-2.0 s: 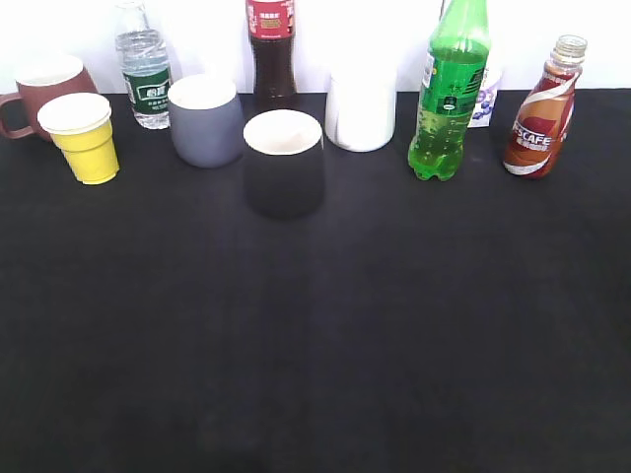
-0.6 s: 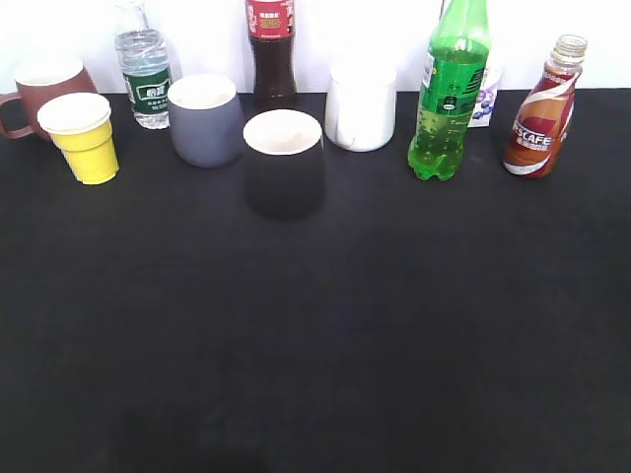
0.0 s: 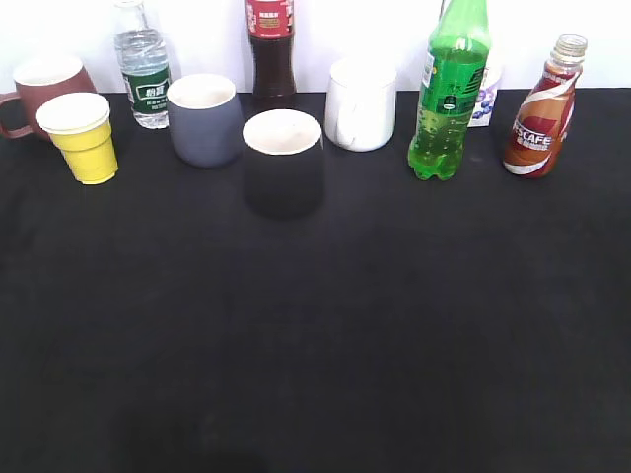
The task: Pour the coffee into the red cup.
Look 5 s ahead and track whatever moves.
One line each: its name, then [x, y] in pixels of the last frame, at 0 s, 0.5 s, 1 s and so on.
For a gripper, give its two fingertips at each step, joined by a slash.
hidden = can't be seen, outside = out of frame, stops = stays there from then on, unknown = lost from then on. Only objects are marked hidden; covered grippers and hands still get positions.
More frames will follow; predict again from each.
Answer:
red mug: [52, 99] [52, 99] [51, 98] [47, 98] [39, 75] [9, 46] [5, 96] [52, 154] [119, 186] [134, 194] [139, 200]
robot's left gripper: outside outside outside/[13, 108] outside/[14, 108] outside/[1, 77] outside outside outside [95, 170]/[100, 172] [98, 166]/[103, 167] [100, 167]/[105, 169]
robot's right gripper: outside outside outside outside outside outside outside [597, 133]/outside [527, 144]/[583, 142] [504, 141]/[553, 138] [499, 141]/[540, 136]

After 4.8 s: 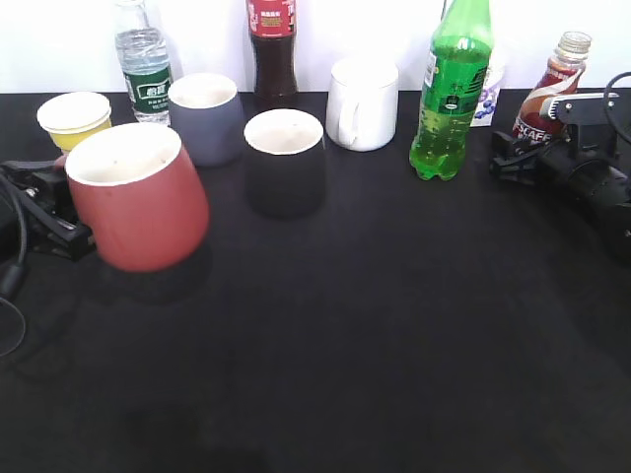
red mug: [136, 196] [142, 206] [148, 215] [151, 222] [160, 232] [180, 248] [183, 254] [185, 261] stops
Nescafe coffee bottle: [547, 108] [523, 140] [478, 152] [368, 99] [279, 64] [257, 85] [255, 99] [258, 108] stops
robot's left gripper: [100, 167]/[105, 169] [102, 168]/[107, 170] [116, 177]/[120, 179] [123, 189]/[128, 192] [128, 188]/[133, 191] [156, 194]/[160, 198] [164, 202]/[169, 207] stops
robot's right gripper: [500, 142]/[540, 138] [518, 134]/[563, 128] [413, 221]/[454, 203] [354, 151]/[397, 120] [257, 113]/[290, 64] [269, 124]/[281, 61] [268, 112]/[267, 47] [273, 107]/[268, 44] [276, 104]/[271, 41] stops

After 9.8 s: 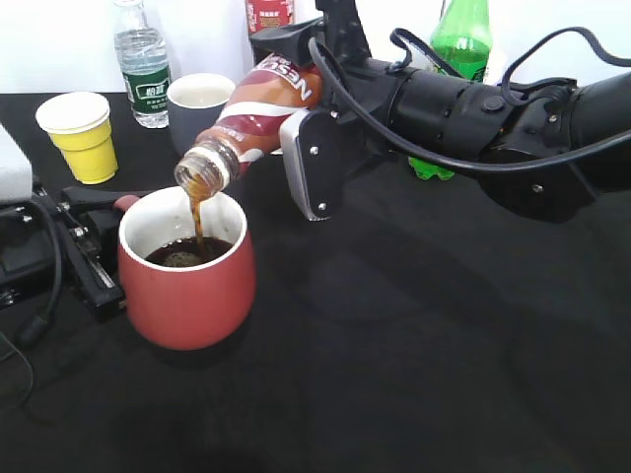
red mug: [185, 267] [183, 260] [179, 250] [151, 201] [28, 126] [21, 103] [39, 91] [47, 93] stops
Nescafe coffee bottle: [257, 113] [256, 91] [257, 69] [286, 40] [300, 43] [302, 44] [302, 44] [302, 44] [303, 44] [438, 50] [599, 56]
robot's left gripper: [164, 204]/[169, 208] [164, 203]/[169, 208] [157, 195]/[162, 200] [108, 159]/[114, 162] outside outside outside [6, 87]/[24, 85] [0, 99]/[20, 97] outside outside
robot's right gripper: [277, 100]/[265, 40] [269, 94]/[266, 29] [257, 91]/[271, 24] [241, 72]/[285, 42] [252, 86]/[296, 58] [252, 86]/[296, 58] [252, 86]/[296, 58] [252, 86]/[297, 58] [252, 86]/[297, 58] [266, 74]/[312, 45] [534, 88]/[593, 78]

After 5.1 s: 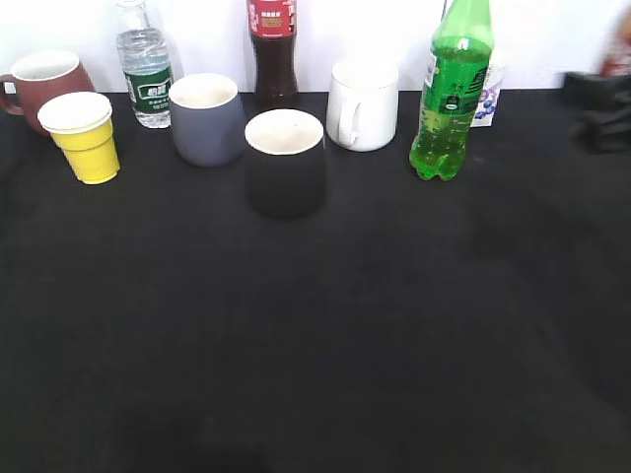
Nescafe coffee bottle: [625, 57] [576, 64] [545, 85] [527, 101] stops
robot's left gripper: outside outside outside outside outside/[19, 200] outside outside stops
robot's right gripper: [572, 85]/[629, 79] [521, 100]/[566, 94] [488, 131]/[526, 127] [497, 148]/[547, 141] [569, 220]/[621, 209] [618, 208]/outside outside stops

